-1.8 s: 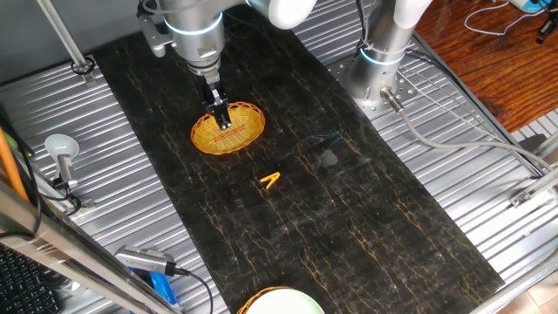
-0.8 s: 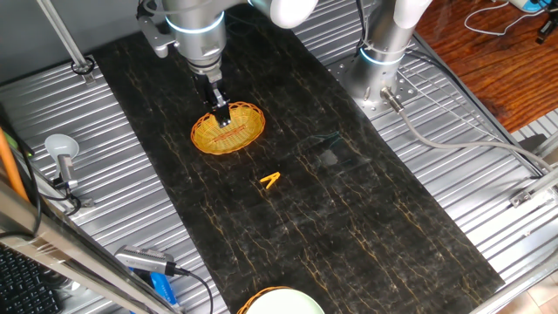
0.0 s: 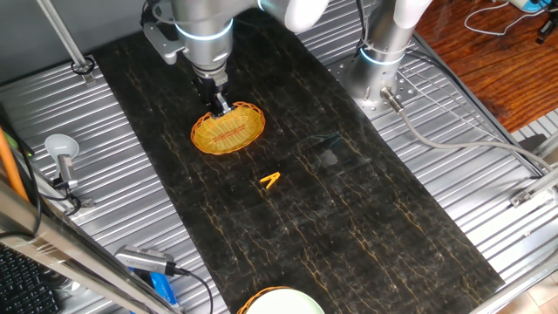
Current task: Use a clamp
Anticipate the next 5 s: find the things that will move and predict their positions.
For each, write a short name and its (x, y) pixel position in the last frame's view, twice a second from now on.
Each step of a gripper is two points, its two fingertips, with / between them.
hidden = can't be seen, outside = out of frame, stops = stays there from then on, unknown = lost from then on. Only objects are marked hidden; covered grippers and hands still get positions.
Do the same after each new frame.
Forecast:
gripper: (215, 117)/(214, 116) (214, 117)/(214, 117) (215, 117)/(215, 117) (218, 127)/(217, 125) (225, 134)/(213, 125) (223, 132)/(214, 124) (223, 132)/(213, 123) (222, 129)/(216, 125) (222, 129)/(216, 125) (224, 134)/(218, 130) (246, 156)/(235, 147)

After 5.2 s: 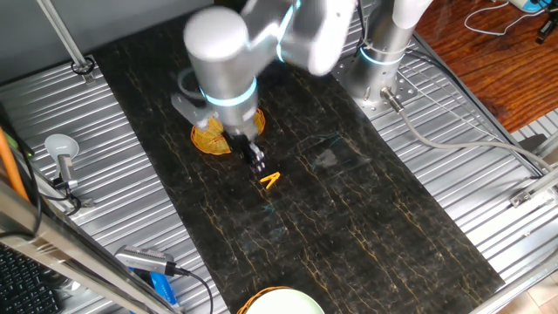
gripper: (252, 166)/(242, 157) (261, 176)/(251, 167) (270, 182)/(258, 171) (272, 185)/(257, 172) (270, 183)/(259, 175) (270, 183)/(259, 175) (271, 186)/(258, 175) (272, 189)/(257, 176) (271, 188)/(261, 180) stops

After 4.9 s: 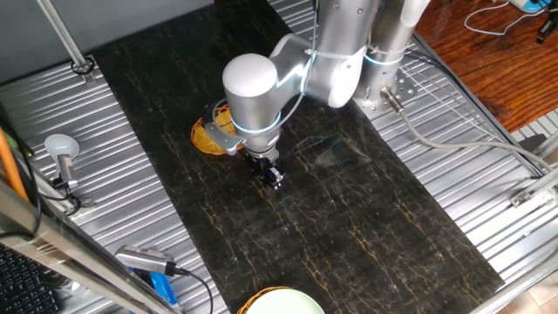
orange plastic clothespin: hidden hidden hidden (259, 176) (251, 170) (242, 165) (235, 170) hidden hidden hidden hidden
gripper: (272, 189)/(262, 180) (268, 186)/(265, 184) (268, 186)/(265, 183) (260, 183)/(256, 181) (249, 176)/(245, 174) (242, 168)/(238, 166) (236, 173)/(233, 171) (235, 170)/(231, 168) (227, 172)/(223, 170) stops

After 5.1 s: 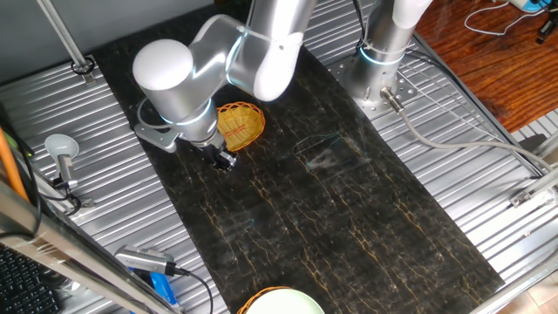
gripper: (224, 170)/(221, 168) (222, 167)/(218, 165) (217, 163)/(213, 161) (212, 162)/(209, 160) stops

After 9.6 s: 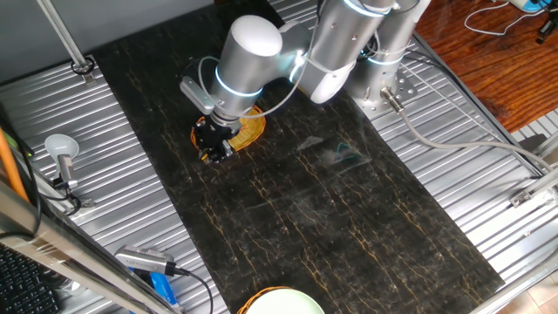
orange plastic clothespin: (207, 156) (205, 156) (204, 155) (203, 154) (203, 157) (202, 150) (201, 146) (201, 158) stops
gripper: (206, 162)/(203, 159) (204, 159)/(201, 155) (201, 161)/(199, 158) (201, 162)/(198, 159) (200, 166)/(197, 163) (199, 155)/(196, 152) (198, 152)/(196, 148) (201, 165)/(199, 162) (203, 169)/(200, 167) (201, 162)/(198, 160) (202, 159)/(199, 157)

